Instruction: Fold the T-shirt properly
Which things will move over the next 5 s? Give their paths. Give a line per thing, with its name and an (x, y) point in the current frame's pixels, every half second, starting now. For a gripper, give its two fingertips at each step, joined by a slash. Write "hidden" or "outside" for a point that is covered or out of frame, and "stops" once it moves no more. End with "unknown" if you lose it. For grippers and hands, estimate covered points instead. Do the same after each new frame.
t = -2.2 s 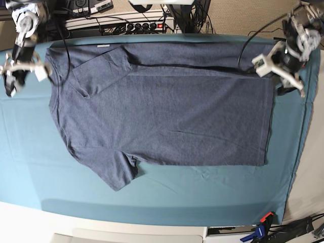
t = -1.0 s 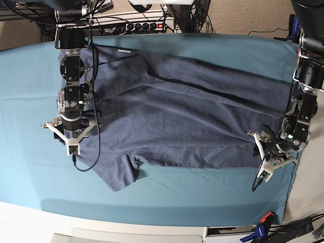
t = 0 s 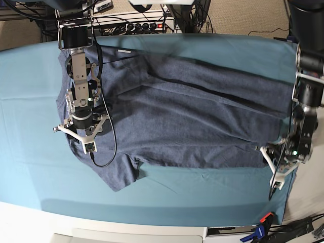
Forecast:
robot's left gripper: (273, 164)/(264, 162) (255, 163)/(246, 161) (264, 164)/(255, 162) (279, 173)/(271, 178) (272, 160)/(265, 166) (257, 164)/(256, 164) (257, 164)/(257, 164) (254, 165)/(253, 165) (252, 165)/(252, 165) (252, 165)/(252, 165) (248, 179)/(248, 179)
robot's right gripper: (89, 134)/(78, 136) (89, 133)/(78, 135) (89, 132)/(78, 134) (90, 127)/(79, 129) (90, 127)/(79, 129) (89, 127)/(79, 129) (77, 147)/(63, 149) (80, 167)/(67, 164) (89, 157)/(77, 153) (84, 155)/(83, 155) (81, 157)/(81, 157)

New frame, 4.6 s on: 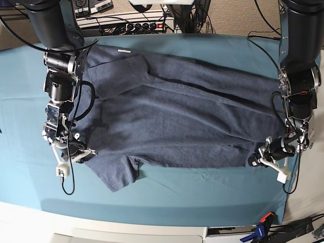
blue-grey T-shirt: (163, 115) (164, 116) (164, 120) (162, 120) (160, 119) (160, 118) (159, 117) (160, 115) (160, 112) (162, 110) (161, 106)
robot's left gripper: (252, 166)/(252, 166) (248, 186)/(248, 186) (250, 195)/(249, 196) (248, 194)/(247, 194) (240, 182)/(240, 182) (247, 183)/(247, 183) (250, 180)/(250, 181) (253, 175)/(252, 175) (255, 170)/(255, 170) (266, 170)/(265, 171) (265, 158)/(264, 158)
robot's right gripper: (83, 156)/(82, 156) (81, 157)/(81, 157) (72, 161)/(71, 160) (70, 156)/(70, 156) (71, 151)/(70, 151) (74, 133)/(73, 133) (76, 125)/(75, 125) (80, 118)/(79, 118) (82, 111)/(81, 111) (82, 111)/(81, 112) (84, 102)/(83, 102)

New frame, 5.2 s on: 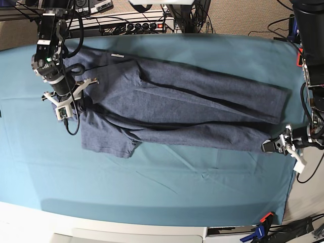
robot's left gripper: (264, 153)/(264, 153) (264, 151)/(264, 152) (265, 150)/(264, 150) (265, 148)/(265, 148) (266, 147)/(265, 147) (268, 146)/(264, 149) (280, 158)/(277, 160) (308, 174)/(305, 177) stops
robot's right gripper: (84, 104)/(83, 105) (85, 90)/(85, 91) (76, 91)/(76, 91) (72, 89)/(71, 90) (70, 85)/(69, 85) (72, 85)/(63, 88) (64, 87)/(56, 90) (64, 112)/(48, 115) (89, 137)/(77, 130) (87, 128)/(79, 120) (95, 132)/(86, 124)

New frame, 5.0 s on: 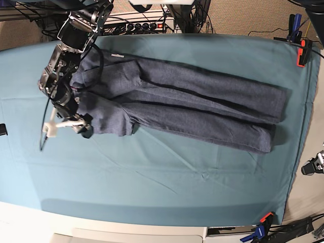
robot's right gripper: (95, 132)/(86, 124) (115, 132)/(104, 127) (115, 129)/(108, 127) (117, 128)/(116, 128) (127, 124)/(126, 124) (122, 123)/(122, 123) (114, 102)/(113, 102) (118, 92)/(117, 93) (124, 97)/(124, 97) (126, 96)/(126, 96) (151, 77)/(150, 78)

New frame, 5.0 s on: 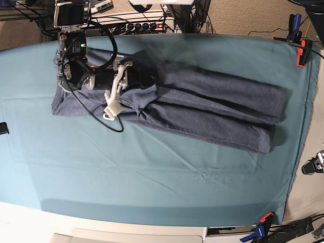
blue-grey T-shirt: (165, 97) (165, 97) (165, 97) (165, 97) (165, 97) (165, 97) (165, 97) (163, 96) (159, 95) (156, 94) (150, 94)
robot's left gripper: (307, 173)/(304, 176) (307, 173)/(304, 176) (317, 170)/(314, 173) (306, 142)/(303, 145) (274, 130)/(270, 133) (274, 130)/(270, 133) (275, 128)/(271, 131) (265, 130)/(261, 133) (262, 132)/(262, 132) (247, 133)/(246, 134) (219, 136)/(218, 135)
robot's right gripper: (151, 77)/(150, 78) (152, 73)/(146, 79) (158, 82)/(151, 92) (103, 116)/(92, 122) (80, 121)/(68, 124) (80, 121)/(68, 124) (80, 121)/(68, 124) (80, 121)/(68, 124) (79, 121)/(67, 123) (62, 116)/(50, 116) (35, 97)/(24, 94)

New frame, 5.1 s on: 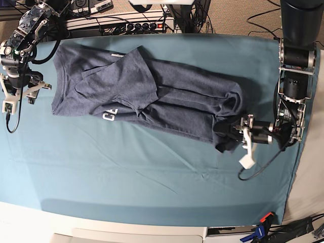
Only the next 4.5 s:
blue-grey T-shirt: (149, 94) (148, 93) (147, 93) (145, 92) (143, 92) (138, 91) (134, 90) (132, 90) stops
robot's left gripper: (217, 134)/(216, 133) (204, 131)/(203, 130) (209, 123)/(209, 122) (205, 119)/(205, 118) (193, 113)/(192, 112) (176, 107)/(175, 105) (164, 105)/(163, 104) (147, 100)/(147, 99) (147, 101)/(146, 99) (145, 104)/(142, 95)

